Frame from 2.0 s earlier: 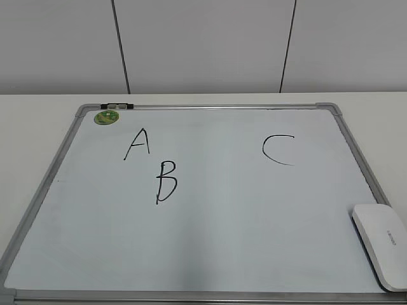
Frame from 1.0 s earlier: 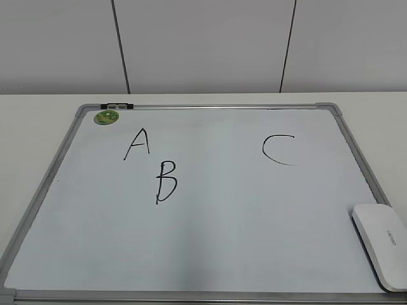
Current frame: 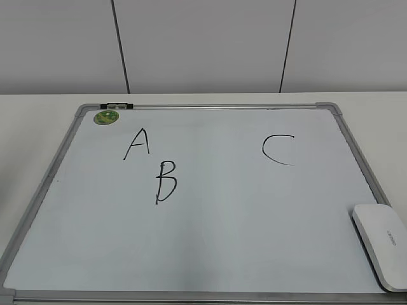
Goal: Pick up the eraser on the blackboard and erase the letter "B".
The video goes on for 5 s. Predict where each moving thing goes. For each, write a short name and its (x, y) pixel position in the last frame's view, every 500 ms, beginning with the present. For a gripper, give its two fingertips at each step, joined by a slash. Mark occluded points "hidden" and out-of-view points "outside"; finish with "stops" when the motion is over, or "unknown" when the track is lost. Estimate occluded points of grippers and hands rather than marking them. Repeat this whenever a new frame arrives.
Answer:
robot's left gripper: outside outside/(17, 117) (27, 156)/(49, 156) (41, 169)/(59, 169) (51, 164)/(66, 163) (56, 173)/(69, 172) (65, 175)/(67, 174) stops

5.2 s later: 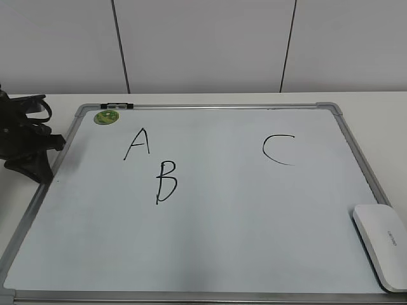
white whiteboard eraser: (386, 246) (386, 246) (386, 246) (386, 246) (386, 246) (386, 246) (386, 246) (386, 246) (386, 244) (385, 238) (356, 220)
robot's right gripper: outside outside outside outside (384, 238)/outside (377, 249)/outside (371, 246)/outside (368, 253)/outside (370, 253)/(406, 251) (371, 244)/outside (345, 228)/(378, 225)

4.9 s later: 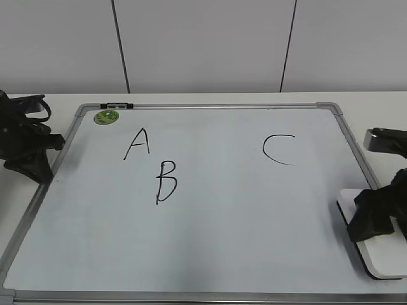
white whiteboard eraser: (373, 233) (300, 182) (211, 177) (193, 175) (186, 175) (184, 176) (182, 176) (161, 193) (148, 186) (153, 175) (151, 184)
robot's right gripper: (356, 238)/(390, 236) (279, 189)/(307, 179) (195, 183)/(222, 169) (178, 181)/(204, 165) (171, 182)/(198, 169) (176, 182)/(202, 169) (173, 183)/(199, 170) (138, 207)/(165, 187) (128, 198)/(155, 178) (136, 182)/(164, 165) (133, 194)/(161, 178)

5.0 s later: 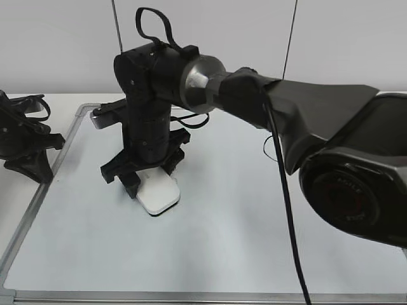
white whiteboard eraser: (151, 184) (153, 185) (168, 175) (184, 165) (200, 155) (264, 157) (328, 160) (371, 177) (366, 177) (360, 178) (358, 178)
robot's right gripper: (133, 192)/(160, 176) (137, 193)/(164, 177) (148, 185)/(175, 170) (166, 173)/(192, 160) (190, 160)/(214, 149) (197, 100)/(224, 90) (275, 125)/(304, 109) (352, 178)/(386, 172) (350, 173)/(383, 173) (341, 179)/(372, 178) (338, 179)/(373, 177)

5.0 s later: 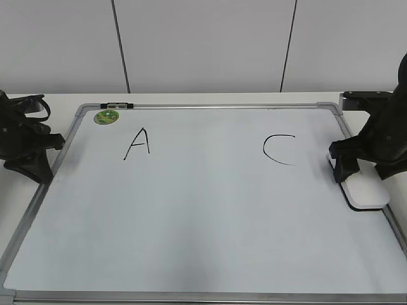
robot's left gripper: (67, 176)/(67, 176) (58, 179)/(72, 178) (38, 149)/(66, 147) outside outside outside outside outside outside outside outside
robot's right gripper: (339, 179)/(373, 177) (346, 126)/(382, 123) (372, 78)/outside outside outside outside outside outside outside outside outside

